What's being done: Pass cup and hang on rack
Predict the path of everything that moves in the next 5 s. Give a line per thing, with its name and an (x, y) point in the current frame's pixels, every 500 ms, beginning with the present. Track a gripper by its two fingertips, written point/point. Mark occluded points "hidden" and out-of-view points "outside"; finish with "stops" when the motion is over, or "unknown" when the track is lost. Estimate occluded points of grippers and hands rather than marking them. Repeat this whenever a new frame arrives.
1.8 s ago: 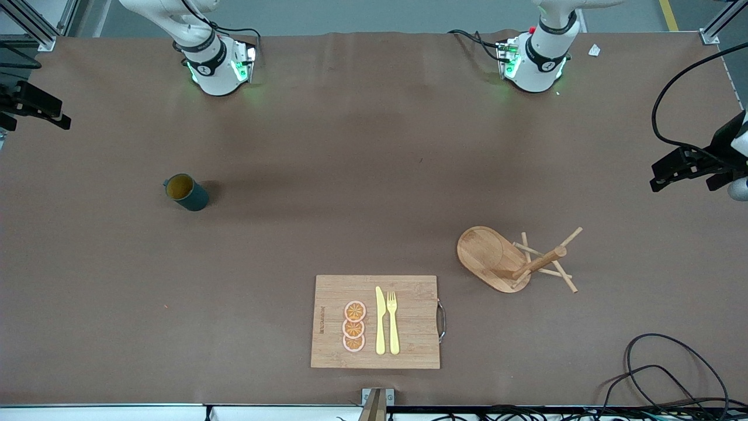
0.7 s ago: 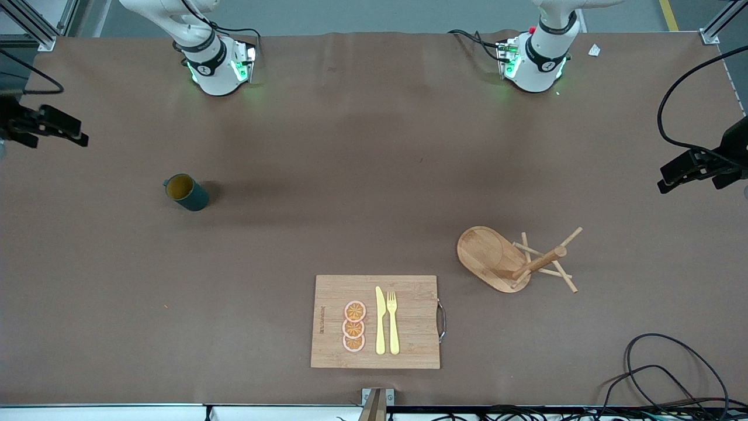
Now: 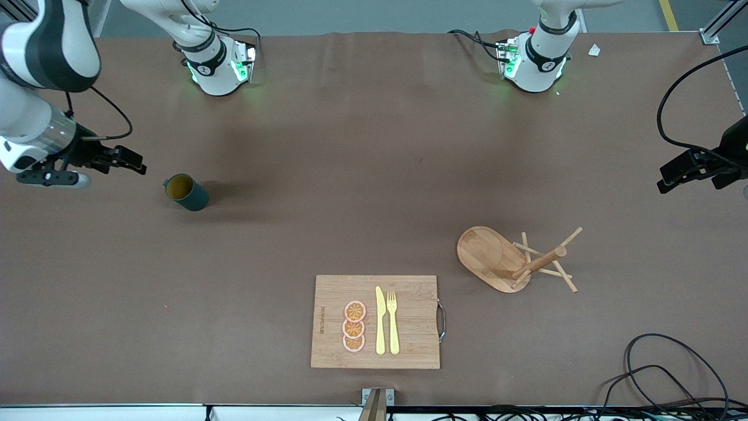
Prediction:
dark teal mug: (187, 192) (187, 192) (187, 192) (187, 192) (187, 192) (187, 192) (188, 190) (215, 176) (289, 151) (357, 150) (390, 161)
robot's left gripper: (662, 190)/(712, 185) (662, 191)/(712, 187) (655, 198)/(704, 194) stops
robot's right gripper: (108, 169)/(142, 170) (130, 178)/(161, 179) (153, 179)/(182, 182) (170, 182)/(198, 186) (175, 186)/(203, 190) (182, 191)/(203, 194) (193, 194)/(194, 194) (214, 184)/(215, 184) (294, 147)/(295, 147) (375, 154)/(376, 155) (398, 167)/(399, 168)

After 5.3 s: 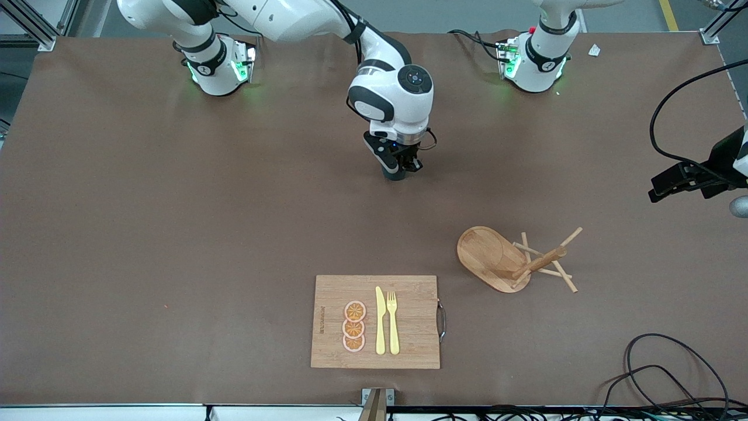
robot's left gripper: (653, 199)/(701, 195) (648, 202)/(695, 196) (623, 201)/(667, 191) (566, 189)/(606, 171) (522, 177)/(560, 157) (492, 169)/(529, 148) (467, 162)/(504, 140) (397, 144)/(429, 120) (363, 145)/(388, 123) (366, 156)/(386, 137) (373, 164)/(392, 146)
robot's right gripper: (401, 168)/(401, 169) (398, 171)/(399, 173) (398, 172)/(399, 173) (393, 167)/(406, 178) (391, 163)/(412, 180) (382, 158)/(406, 178) (301, 143)/(334, 164) (205, 153)/(245, 167) (191, 138)/(232, 155) (146, 160)/(189, 175) (74, 170)/(120, 180)

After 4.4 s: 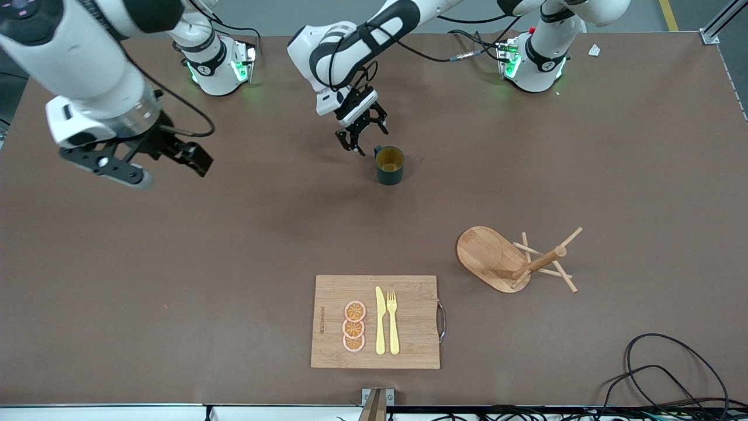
dark teal mug: (389, 165) (389, 165) (389, 165) (390, 166) (392, 171) (405, 183) (420, 193) (434, 204) (453, 217) (473, 235) (490, 241)
robot's left gripper: (364, 154)/(385, 134) (373, 164)/(392, 146) (380, 161)/(388, 153) (380, 164)/(385, 160) (376, 165)/(380, 159) (378, 172)/(383, 165) (382, 177)/(386, 169) (414, 187)/(418, 179) (438, 197)/(442, 189) (466, 218)/(468, 211) (482, 223)/(485, 217)
robot's right gripper: (160, 156)/(202, 172) (92, 169)/(137, 181) (7, 170)/(60, 169) (9, 172)/(61, 169) (12, 172)/(64, 168) (17, 172)/(69, 167) (12, 172)/(65, 167) (7, 170)/(61, 166) (24, 161)/(76, 159) stops

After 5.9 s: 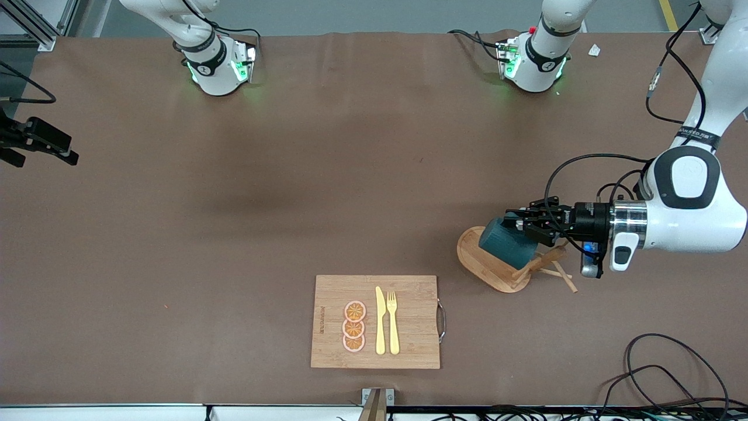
robot's left gripper: (505, 221)/(506, 215) (514, 221)/(515, 216) (522, 222)/(523, 217) (525, 226)/(525, 217) (539, 238)/(540, 211) (564, 218)/(572, 193) (565, 204)/(592, 189) (572, 199)/(606, 192) (591, 198)/(632, 192) (621, 185)/(666, 179) (640, 158)/(689, 152)

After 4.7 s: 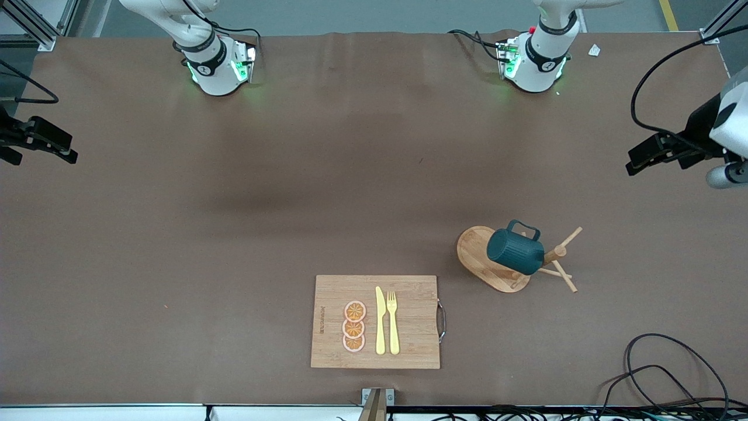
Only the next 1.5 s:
robot's left gripper: (630, 171)/(678, 165) (642, 143)/(692, 139) (647, 139)/(699, 138) (648, 141)/(700, 140)

